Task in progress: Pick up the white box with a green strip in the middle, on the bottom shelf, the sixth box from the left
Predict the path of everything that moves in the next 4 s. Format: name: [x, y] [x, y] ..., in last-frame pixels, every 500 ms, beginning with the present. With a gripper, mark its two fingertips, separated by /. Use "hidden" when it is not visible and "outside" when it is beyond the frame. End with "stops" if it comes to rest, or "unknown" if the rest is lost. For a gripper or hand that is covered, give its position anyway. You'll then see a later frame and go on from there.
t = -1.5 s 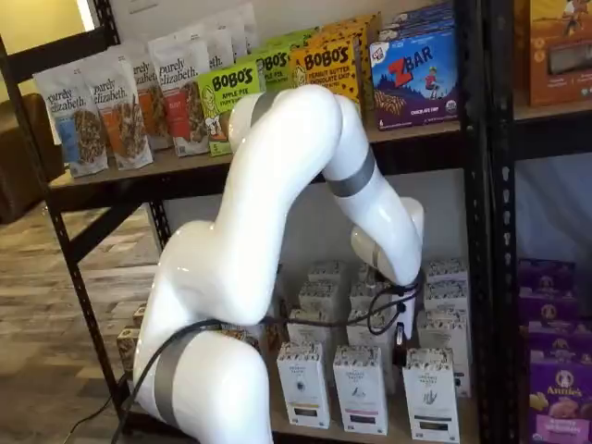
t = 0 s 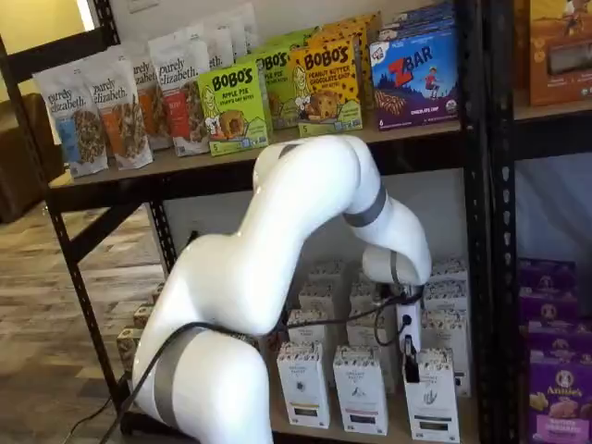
white box with green strip: [431, 396] [431, 396] [431, 396] [431, 397] [431, 397] [427, 396] [410, 403] [391, 410] [376, 409]
gripper: [413, 377]/[415, 350] [420, 384]/[421, 357] [421, 384]/[422, 360] [421, 384]/[422, 363] [421, 381]/[422, 366] [418, 381]/[418, 366] [400, 387]/[401, 372] [379, 394]/[382, 377] [361, 387]/[364, 369]

